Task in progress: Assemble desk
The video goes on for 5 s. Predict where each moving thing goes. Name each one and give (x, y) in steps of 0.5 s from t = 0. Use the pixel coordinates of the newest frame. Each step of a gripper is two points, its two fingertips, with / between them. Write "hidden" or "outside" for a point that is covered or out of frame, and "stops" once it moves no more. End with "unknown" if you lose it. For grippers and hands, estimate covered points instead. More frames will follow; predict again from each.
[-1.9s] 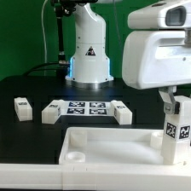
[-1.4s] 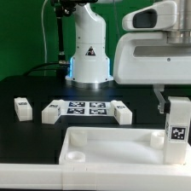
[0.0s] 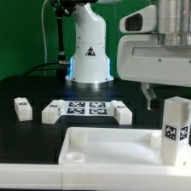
gripper: (159, 110)/outside (161, 113)/outside (164, 115)/outside (169, 116)/(189, 111) (173, 115)/(187, 112) (170, 114)/(188, 114) (168, 113)/(187, 115) (171, 112)/(186, 116) (164, 110)/outside (160, 112)/outside (163, 114)/outside

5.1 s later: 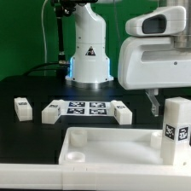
white desk leg: (176, 134) (176, 134) (175, 134) (177, 133) (170, 133) (156, 132) (165, 129) (169, 128) stops
white desk top: (127, 151) (127, 151) (126, 151) (127, 151) (122, 148) (113, 143) (117, 146) (118, 147) stops
gripper: (164, 114)/outside (162, 114)/outside (171, 113)/(186, 111) (169, 113)/(187, 112) (165, 112)/(185, 114) (153, 110)/(171, 114) (144, 108)/(181, 117) (145, 87)/(186, 92) (144, 87)/(183, 92) (142, 90)/(179, 92) (136, 94)/(172, 96)

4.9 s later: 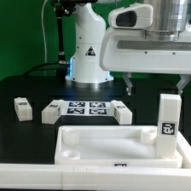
white desk leg: (169, 128) (169, 128) (169, 128) (169, 128) (169, 128) (169, 128) (169, 128) (174, 131) stops
white desk top: (118, 147) (118, 147) (118, 147) (118, 147) (118, 147) (118, 147) (118, 147) (124, 149) (126, 149) stops
gripper: (137, 94)/(172, 96) (126, 103)/(158, 102) (122, 106)/(153, 105) (114, 108)/(141, 108) (111, 109)/(138, 107) (109, 107)/(136, 106) (108, 105)/(135, 105) (107, 108)/(133, 108) (104, 109)/(130, 109) (105, 115)/(132, 115) (111, 117)/(124, 117)

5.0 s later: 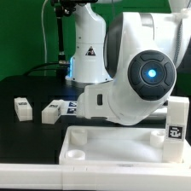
white desk leg: hidden hidden (119, 111) (119, 111) (119, 111) (119, 111) (119, 111) (119, 111) (119, 111) (118, 111) (113, 97)
gripper: (111, 117)/(124, 117) (115, 114)/(115, 114) (109, 96)/(110, 96) (108, 96)/(108, 96) (102, 101)/(116, 100) (99, 104)/(126, 104) (102, 108)/(129, 109) (103, 110)/(129, 111) (106, 115)/(131, 116) (113, 115)/(125, 116) (106, 94)/(118, 94)

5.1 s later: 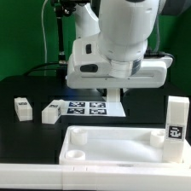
white desk leg: (112, 93) (109, 96) (111, 91) (108, 88) (101, 90) (90, 96) (85, 99) (81, 104) (77, 109) (77, 113) (78, 118)
gripper: (106, 93)/(119, 93) (103, 94)/(117, 93) (105, 81)/(120, 81) (104, 67)/(119, 67) (92, 66)/(108, 67) (83, 72)/(101, 73) (65, 68)/(84, 69) (63, 72)/(83, 73) (67, 83)/(87, 84) (68, 85)/(88, 86) (70, 93)/(89, 94)

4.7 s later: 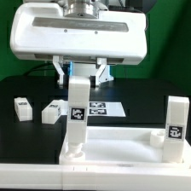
white desk leg: (78, 115) (78, 121) (78, 125) (78, 126) stops
gripper: (69, 88)/(89, 89) (70, 94)/(90, 95) (70, 100)/(89, 101) (70, 99)/(89, 100) (60, 98)/(98, 101) (56, 94)/(99, 97) (54, 79)/(98, 82) (60, 94)/(103, 92) (62, 101)/(105, 96) (57, 102)/(100, 97) (67, 100)/(87, 98)

